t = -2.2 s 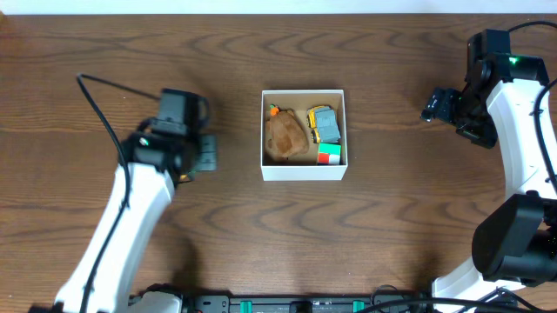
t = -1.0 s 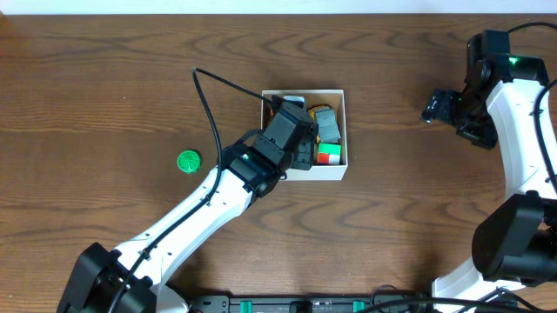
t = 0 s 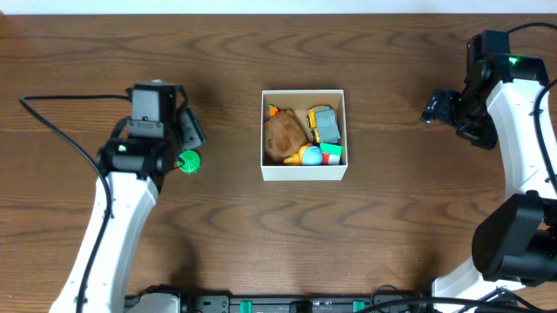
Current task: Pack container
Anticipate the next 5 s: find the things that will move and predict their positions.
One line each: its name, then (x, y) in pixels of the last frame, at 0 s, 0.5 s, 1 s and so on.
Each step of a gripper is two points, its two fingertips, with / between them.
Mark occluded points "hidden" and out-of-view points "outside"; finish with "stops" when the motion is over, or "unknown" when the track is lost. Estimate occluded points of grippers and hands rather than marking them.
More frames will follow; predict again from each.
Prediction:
round green toy: (188, 161) (188, 161) (188, 161) (188, 161) (188, 162) hidden hidden hidden hidden (276, 161) (276, 161)
robot's left gripper: (163, 136)/(193, 124) (172, 166)/(205, 153) (171, 169)/(204, 154) (176, 170)/(201, 159) (180, 168)/(197, 161) (180, 169)/(198, 162) (242, 124)/(263, 126) (271, 145)/(290, 150) (266, 144)/(295, 152) (181, 111)/(227, 107) (144, 122)/(190, 111)
robot's right gripper: (429, 122)/(471, 142) (427, 123)/(468, 142) (427, 123)/(468, 142) (427, 123)/(468, 142) (427, 123)/(468, 142) (427, 123)/(468, 142) (427, 123)/(468, 142) (427, 123)/(468, 142) (426, 123)/(468, 142) (399, 75)/(444, 84) (404, 84)/(451, 91)

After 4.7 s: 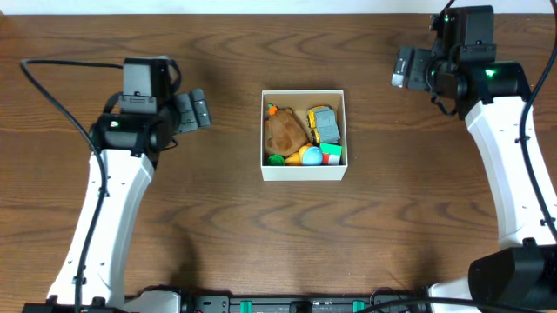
robot's left gripper: (154, 115)/(200, 105) (139, 135)/(188, 126) (140, 195)/(187, 185) (141, 196)/(187, 186) (141, 196)/(187, 186) (141, 196)/(188, 186) (141, 196)/(188, 186) (142, 196)/(188, 186) (142, 196)/(188, 186) (149, 208)/(195, 202) (145, 175)/(193, 174)
robot's right gripper: (398, 66)/(444, 73) (416, 94)/(467, 104) (419, 179)/(467, 190) (417, 190)/(464, 201) (417, 190)/(464, 200) (411, 176)/(457, 179) (403, 175)/(450, 173) stops

